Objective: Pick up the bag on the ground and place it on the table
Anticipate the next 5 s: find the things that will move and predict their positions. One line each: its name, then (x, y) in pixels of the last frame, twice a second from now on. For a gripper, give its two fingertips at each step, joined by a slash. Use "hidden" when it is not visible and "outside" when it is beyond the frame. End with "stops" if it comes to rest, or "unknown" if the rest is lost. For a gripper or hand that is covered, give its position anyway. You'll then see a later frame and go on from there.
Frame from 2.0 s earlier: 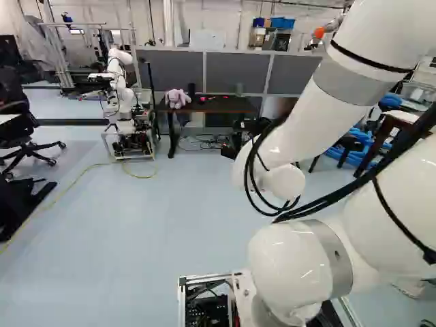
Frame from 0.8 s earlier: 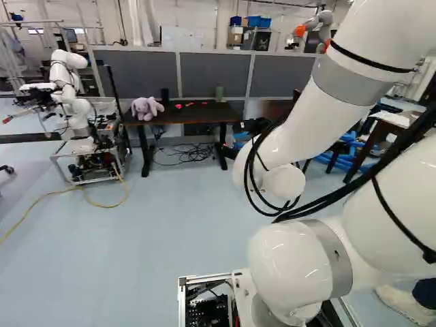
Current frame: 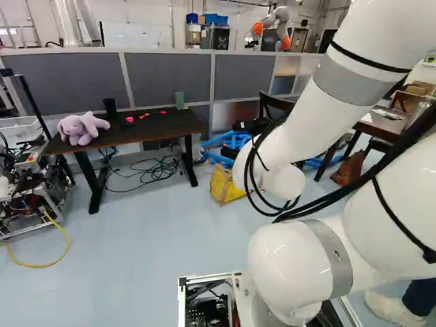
yellow lemon-print burlap tote bag: (232, 183) (232, 196) (234, 209) stops
robot's right gripper: (225, 147)/(255, 146) (225, 147)/(255, 146) (225, 147)/(255, 146) (226, 143)/(255, 143) (231, 145)/(258, 146) (233, 148)/(258, 149) (232, 152)/(256, 154) (232, 156)/(254, 159) (232, 161)/(253, 163) (233, 162)/(253, 165) (236, 166)/(255, 169)

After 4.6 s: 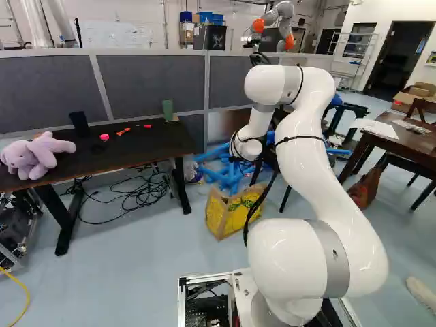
robot's right gripper: (233, 163)/(253, 166) (236, 167)/(256, 171) (236, 175)/(255, 178) (236, 177)/(254, 185) (237, 179)/(252, 191) (238, 182)/(250, 197) (237, 187)/(249, 202) (235, 193)/(247, 208) (234, 196)/(246, 210) (238, 201)/(242, 206) (240, 203)/(240, 203)

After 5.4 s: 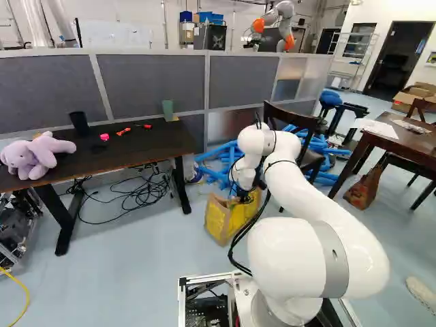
yellow lemon-print burlap tote bag: (232, 215) (232, 220) (232, 223) (232, 226) (232, 229) (232, 230) (232, 228) (232, 226) (232, 224) (232, 221) (233, 217)
robot's right gripper: (240, 204)/(240, 205) (239, 207)/(240, 208) (239, 210)/(240, 210) (240, 211)/(240, 212) (240, 212)/(241, 212) (241, 212)/(241, 212) (241, 209)/(242, 209) (242, 205)/(243, 205) (243, 203)/(244, 204) (244, 200)/(245, 201) (244, 194)/(245, 195)

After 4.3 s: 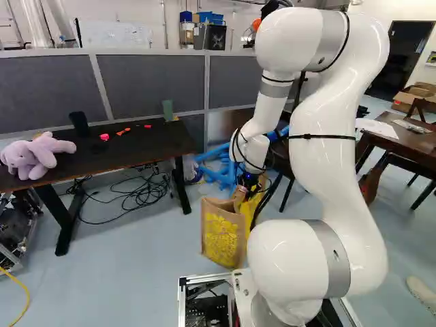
yellow lemon-print burlap tote bag: (232, 222) (233, 218) (233, 215) (234, 211) (234, 207) (234, 202) (235, 197) (236, 191) (237, 185) (238, 178) (239, 169)
robot's right gripper: (244, 202)/(245, 203) (244, 197)/(245, 197) (245, 192)/(246, 192) (246, 188)/(247, 188) (247, 184)/(248, 184) (248, 179)/(249, 179) (249, 173)/(250, 173) (251, 168)/(252, 168) (253, 162)/(254, 163) (255, 154)/(256, 155) (256, 145)/(257, 145)

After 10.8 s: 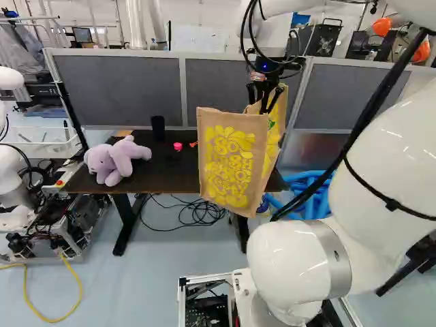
yellow lemon-print burlap tote bag: (240, 154) (240, 155) (238, 151) (232, 151) (224, 149) (219, 154) (216, 157) (215, 159) (215, 164) stops
robot's right gripper: (257, 129)/(258, 129) (257, 129)/(258, 129) (255, 128)/(256, 128) (248, 126)/(249, 126) (240, 126)/(241, 126) (235, 132)/(236, 133) (231, 136)/(232, 136) (228, 141)/(229, 141) (227, 141)/(230, 142) (219, 137)/(239, 142) (216, 130)/(243, 137)

